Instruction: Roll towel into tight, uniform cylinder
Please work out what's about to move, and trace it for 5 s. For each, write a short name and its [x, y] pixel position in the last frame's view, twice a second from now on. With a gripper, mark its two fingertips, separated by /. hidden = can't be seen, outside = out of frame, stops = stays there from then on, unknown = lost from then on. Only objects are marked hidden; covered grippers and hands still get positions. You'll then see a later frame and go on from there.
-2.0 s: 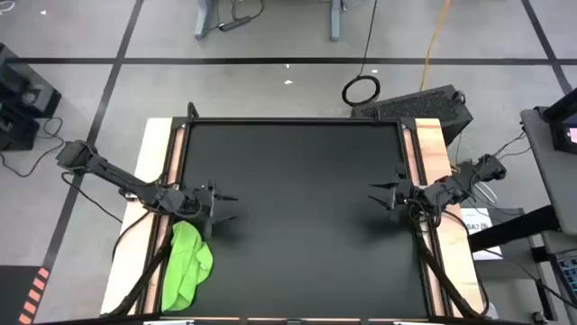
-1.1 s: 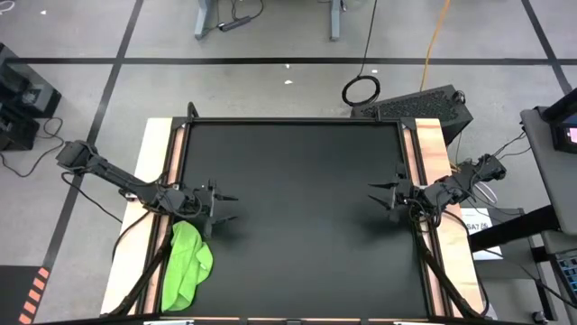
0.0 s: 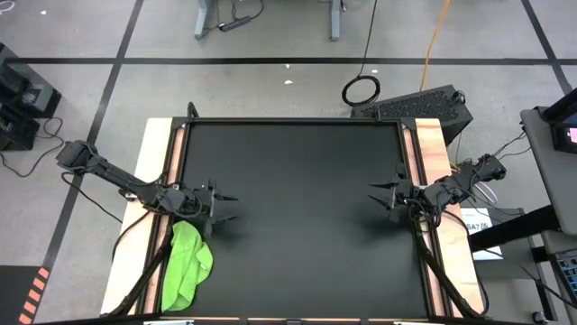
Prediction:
left gripper: [239, 199]/[238, 217] [239, 199]/[238, 217] [239, 199]/[238, 217] [239, 199]/[238, 217] [239, 199]/[238, 217] [239, 199]/[238, 217] [239, 198]/[238, 216] [238, 198]/[238, 216] [239, 198]/[238, 215] [240, 199]/[239, 216] [233, 218]/[227, 232]

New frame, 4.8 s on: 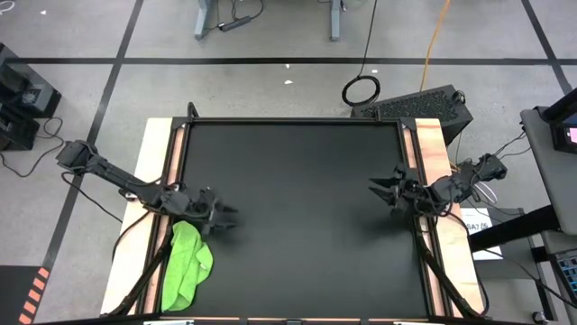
green towel: [186, 266] [186, 266] [186, 266] [185, 268] [185, 269] [205, 265] [252, 239] [290, 217] [288, 220] stops
left gripper: [239, 210]/[237, 226] [227, 226]/[216, 239] [215, 234]/[200, 246] [208, 241]/[199, 248] [201, 247]/[198, 250] [224, 242]/[222, 244] [255, 212]/[254, 214] [280, 189]/[277, 196] [282, 198]/[275, 213] [273, 204]/[269, 220] [268, 206]/[266, 219]
right gripper: [369, 179]/[368, 187] [367, 206]/[371, 217] [358, 201]/[361, 213] [354, 205]/[356, 217] [350, 209]/[351, 220] [350, 209]/[351, 220] [345, 205]/[345, 220] [339, 197]/[335, 218] [333, 189]/[326, 211] [320, 182]/[317, 200] [314, 183]/[314, 193]

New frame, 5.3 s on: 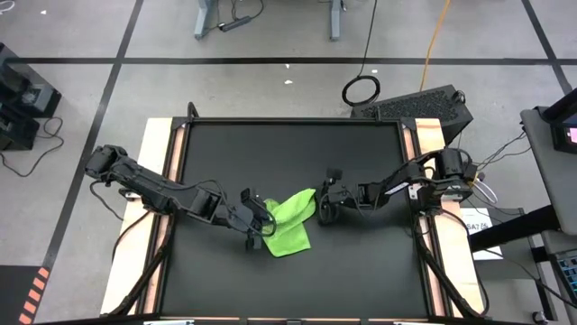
green towel: [288, 223] [288, 225] [296, 236] [304, 248] [304, 255] [302, 225] [300, 244] [298, 253] [298, 239] [298, 225] [298, 221]
left gripper: [267, 206]/[265, 216] [264, 207]/[264, 210] [257, 224]/[257, 227] [248, 241]/[248, 244] [236, 246]/[236, 249] [248, 222]/[248, 224] [259, 219]/[260, 222] [267, 213]/[267, 216] [268, 201]/[268, 205] [270, 189]/[269, 193] [276, 200]/[275, 209]
right gripper: [315, 188]/[315, 191] [317, 198]/[317, 201] [334, 215]/[334, 217] [352, 231]/[353, 234] [371, 238]/[372, 240] [354, 210]/[354, 213] [349, 210]/[349, 212] [344, 205]/[344, 208] [340, 193]/[340, 197] [336, 181]/[336, 185] [320, 181]/[320, 190]

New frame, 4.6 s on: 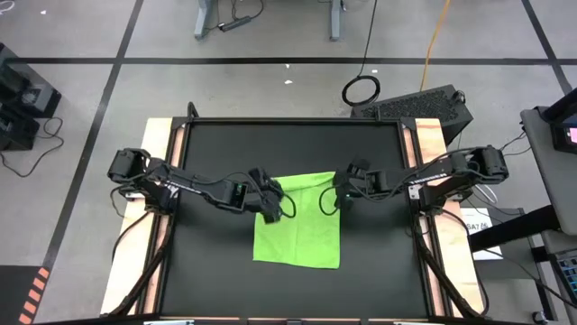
green towel: [298, 221] [298, 221] [299, 222] [300, 222] [300, 221] [302, 216] [300, 215] [294, 216] [283, 211] [283, 212] [285, 219]
left gripper: [270, 186]/[270, 190] [278, 205]/[276, 216] [284, 219]/[283, 231] [286, 221]/[285, 230] [286, 221]/[285, 230] [286, 221]/[285, 230] [283, 222]/[282, 231] [277, 222]/[275, 231] [263, 218]/[260, 226] [260, 214]/[255, 222] [263, 226]/[258, 236]
right gripper: [334, 178]/[334, 182] [315, 182]/[315, 193] [299, 184]/[298, 197] [291, 182]/[291, 193] [292, 182]/[292, 188] [295, 170]/[295, 173] [302, 169]/[302, 173] [311, 174]/[312, 179] [321, 177]/[322, 181] [329, 192]/[330, 196] [330, 201]/[332, 209]

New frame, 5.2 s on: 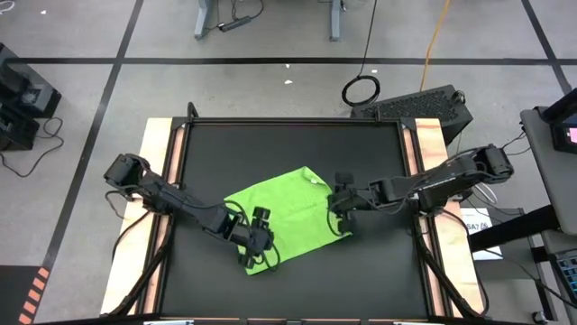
green towel: [286, 219] [286, 219] [286, 217] [286, 216] [286, 215] [286, 215] [286, 215] [286, 215] [286, 215] [291, 223] [296, 231]
left gripper: [265, 234]/[260, 245] [262, 244]/[257, 254] [262, 244]/[257, 254] [262, 243]/[256, 253] [261, 241]/[255, 252] [255, 253]/[247, 269] [251, 261]/[244, 278] [250, 263]/[245, 276] [251, 264]/[249, 269] [250, 263]/[249, 266] [249, 258]/[248, 261]
right gripper: [326, 196]/[329, 208] [312, 179]/[313, 185] [315, 168]/[316, 173] [320, 168]/[322, 175] [327, 185]/[332, 199] [335, 212]/[343, 226] [337, 225]/[346, 238] [338, 226]/[344, 236] [340, 228]/[342, 233] [346, 234]/[347, 237] [350, 238]/[352, 242]

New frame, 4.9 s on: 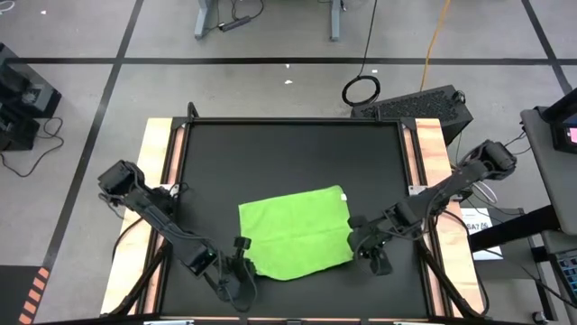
green towel: [296, 232] [296, 226] [295, 218] [295, 217] [295, 215] stops
left gripper: [249, 261]/[248, 264] [250, 246]/[251, 248] [250, 225]/[251, 227] [249, 221]/[250, 224] [249, 217]/[250, 220] [249, 214]/[250, 217] [249, 214]/[250, 217] [249, 211]/[253, 220] [251, 207]/[257, 220] stops
right gripper: [351, 239]/[352, 243] [349, 234]/[350, 237] [346, 207]/[347, 209] [346, 203]/[346, 206] [345, 199]/[346, 202] [344, 200]/[345, 202] [343, 208]/[344, 211] [343, 199]/[344, 204] [342, 180]/[343, 192] [337, 167]/[340, 185] [334, 162]/[339, 183]

